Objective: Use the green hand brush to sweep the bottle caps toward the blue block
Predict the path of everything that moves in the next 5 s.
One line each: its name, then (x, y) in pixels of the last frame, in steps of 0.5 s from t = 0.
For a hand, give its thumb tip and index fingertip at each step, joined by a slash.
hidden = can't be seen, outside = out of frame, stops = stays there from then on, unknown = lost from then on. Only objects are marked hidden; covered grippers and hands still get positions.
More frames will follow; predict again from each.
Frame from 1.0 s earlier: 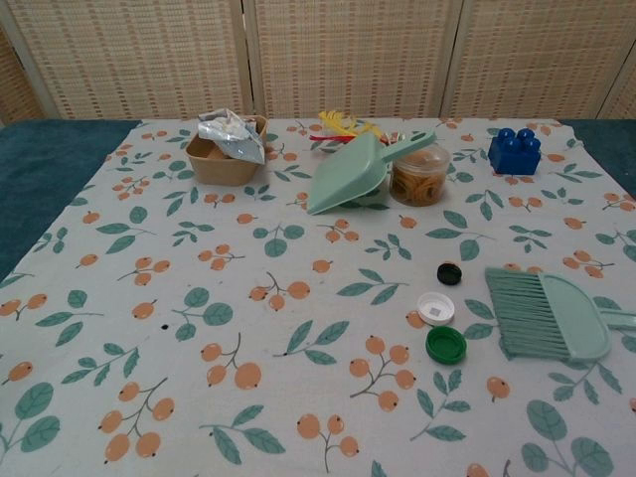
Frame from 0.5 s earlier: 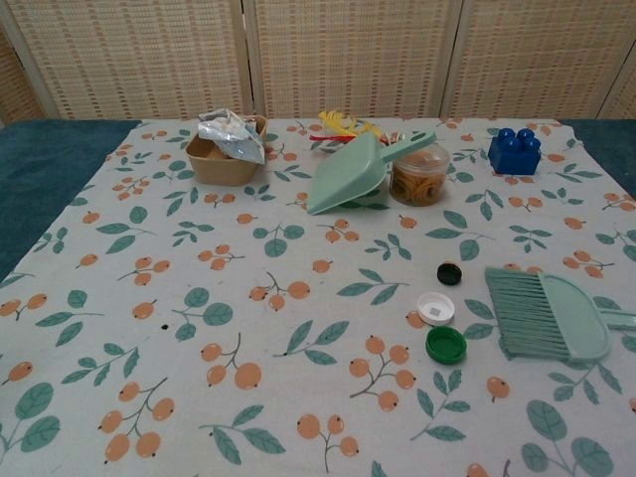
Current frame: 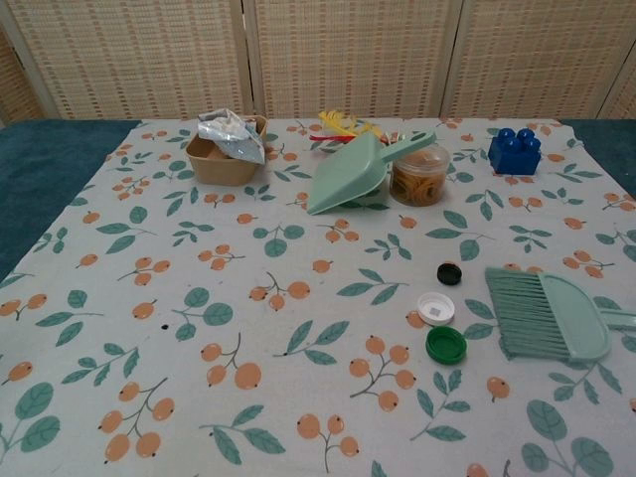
green hand brush: (558, 316) (558, 316) (558, 316) (558, 316) (560, 320) (555, 319) (549, 296) (540, 280) (470, 308) (449, 315) (467, 295)
silver robot hand: outside (634, 243)/(633, 287) (634, 241)/(625, 298) (629, 240)/(618, 304) (624, 245)/(617, 310) (630, 245)/(610, 309) (631, 192)/(609, 278) (597, 117)/(603, 216) (457, 125)/(498, 172) (403, 165)/(442, 201) (420, 162)/(456, 193)

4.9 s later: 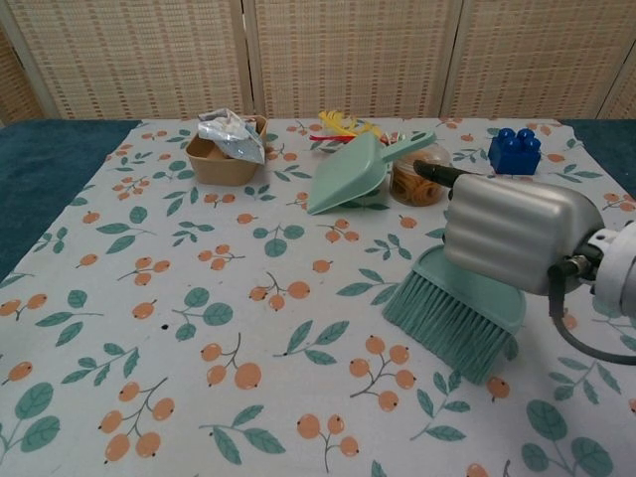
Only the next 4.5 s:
green hand brush: (462, 301) (487, 272) (499, 252) (521, 236) (574, 216) (609, 188) (584, 152) (574, 277) (553, 321) (555, 322)
silver robot hand: (414, 166)/(451, 197) (443, 146)/(477, 177) (460, 135)/(488, 169) (488, 129)/(511, 162) (543, 112)/(566, 145) (587, 80)/(606, 120) (628, 20)/(614, 99) (634, 189)/(626, 258) (630, 250)/(592, 282) outside

